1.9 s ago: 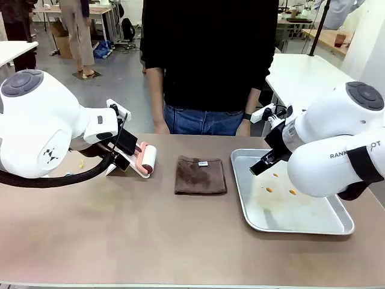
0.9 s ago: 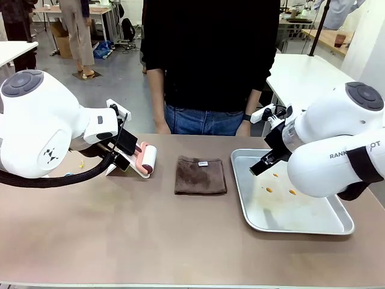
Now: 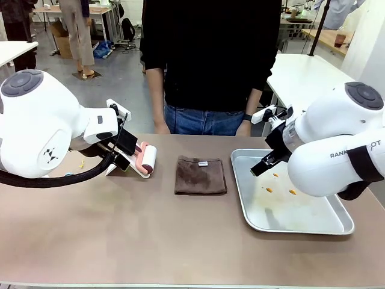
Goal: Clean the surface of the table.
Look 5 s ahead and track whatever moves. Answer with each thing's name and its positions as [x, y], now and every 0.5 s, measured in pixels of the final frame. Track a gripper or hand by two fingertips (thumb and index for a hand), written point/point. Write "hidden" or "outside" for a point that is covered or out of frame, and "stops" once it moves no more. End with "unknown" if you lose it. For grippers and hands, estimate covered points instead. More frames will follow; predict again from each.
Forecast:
robot's left gripper: [126, 169]/[105, 155] [112, 165]/[90, 152] [78, 147]/[57, 144] [2, 130]/[2, 144] [20, 110]/[25, 129] [43, 112]/[46, 131] [43, 117]/[43, 136] stops
robot's right gripper: [272, 159]/[253, 172] [287, 156]/[264, 164] [300, 137]/[278, 139] [325, 101]/[319, 89] [336, 167]/[352, 154] [339, 224]/[353, 217] stops

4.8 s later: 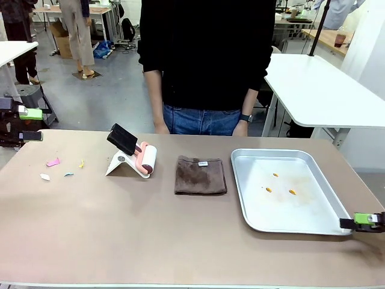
robot's left gripper: [42, 116]/[43, 136] [42, 116]/[43, 136] [42, 116]/[43, 135] [42, 116]/[43, 135] [42, 116]/[43, 135] [42, 116]/[43, 135] [42, 116]/[43, 135] [68, 108]/[64, 128] [86, 110]/[70, 127] [91, 112]/[74, 129] [91, 111]/[74, 128]
robot's right gripper: [340, 224]/[354, 217] [354, 202]/[382, 195] [384, 192]/outside [381, 180]/outside [355, 137]/outside [323, 149]/[341, 125] [326, 149]/[345, 125] [313, 117]/[319, 90] [270, 112]/[255, 89] [249, 126]/[232, 106] [251, 126]/[234, 106]

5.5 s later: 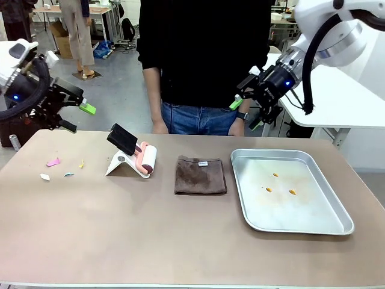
robot's left gripper: [95, 114]/[78, 130] [112, 120]/[94, 135] [118, 127]/[100, 142] [122, 126]/[105, 142] [125, 130]/[108, 146] [127, 130]/[110, 146] [128, 131]/[112, 147] [128, 131]/[112, 147] [128, 132]/[113, 147] [125, 141]/[122, 144] [125, 141]/[121, 144]
robot's right gripper: [249, 129]/[231, 110] [237, 153]/[216, 140] [225, 165]/[203, 155] [220, 168]/[198, 160] [226, 170]/[202, 167] [227, 176]/[202, 172] [227, 175]/[202, 172] [229, 174]/[204, 173] [229, 175]/[206, 175] [228, 179]/[212, 180] [220, 180]/[218, 180]

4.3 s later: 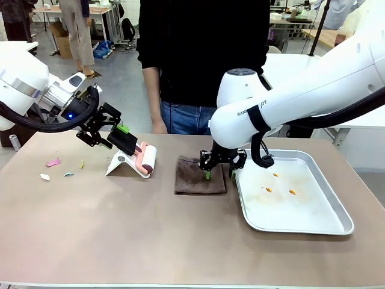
pink lint roller with black handle: [134, 150] [134, 150] [134, 150] [130, 138] [125, 122] [114, 108] [80, 98] [39, 111] [13, 129] [8, 134] [10, 133]
brown cloth: [201, 176] [202, 176] [203, 177] [210, 172] [218, 166] [230, 157] [256, 135] [295, 123] [332, 121] [338, 126] [339, 126]
robot's left gripper: [126, 138]/[119, 145] [127, 139]/[120, 145] [125, 141]/[121, 144] [125, 139]/[121, 143] [121, 126]/[117, 130] [105, 99]/[102, 104] [67, 86]/[65, 93] outside outside outside outside
robot's right gripper: [220, 179]/[217, 179] [221, 180]/[217, 180] [220, 181]/[219, 181] [220, 181]/[218, 181] [215, 172]/[214, 172] [227, 139]/[226, 138] [258, 109]/[258, 108] [307, 101]/[307, 100] [354, 102]/[354, 100] [356, 108]/[356, 107] [356, 108]/[357, 107]

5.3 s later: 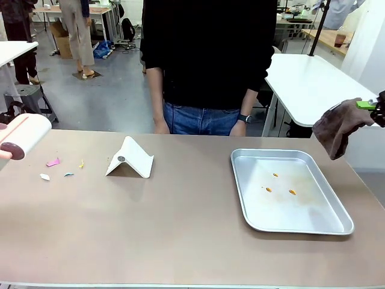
pink lint roller with black handle: [10, 133] [10, 133] [10, 133] [10, 134] [10, 137] [9, 144] [7, 151] [7, 156] [9, 155] [17, 158] [27, 155]
hand on the left: [169, 138]/[164, 146] [171, 125]/[167, 130] [134, 118]/[119, 124] [113, 114]/[91, 121] [115, 114]/[93, 121] stops
robot's left gripper: outside outside outside outside outside outside outside outside outside outside [6, 148]/[3, 153]

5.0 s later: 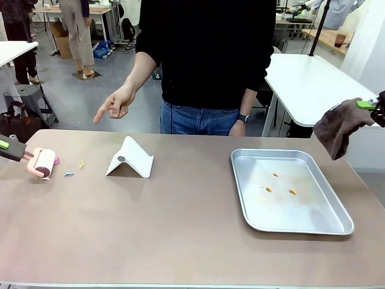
pink lint roller with black handle: [27, 155] [40, 155] [54, 153] [65, 152] [71, 152] [50, 133] [23, 122] [9, 130] [6, 134] stops
hand on the left: [115, 116]/[94, 123] [116, 117]/[96, 124] [117, 117]/[97, 125] [120, 118]/[102, 125] [149, 134]/[140, 142] [149, 140]/[144, 147] [146, 141]/[142, 148] [163, 140]/[158, 147] [179, 139]/[174, 147] [177, 138]/[172, 146] [174, 138]/[169, 146]
hand on the right: [229, 140]/[233, 148] [229, 140]/[233, 148] [229, 140]/[233, 148] [229, 140]/[233, 148] [221, 140]/[225, 148] [218, 142]/[222, 150] [218, 143]/[222, 151] [230, 142]/[234, 150] [241, 141]/[245, 149] [242, 141]/[246, 149] [237, 141]/[242, 149]
robot's left gripper: [6, 148]/[3, 153] [21, 148]/[17, 153] [36, 147]/[33, 151] [51, 146]/[47, 150] [57, 146]/[54, 150] [36, 125]/[33, 129] outside outside outside stops

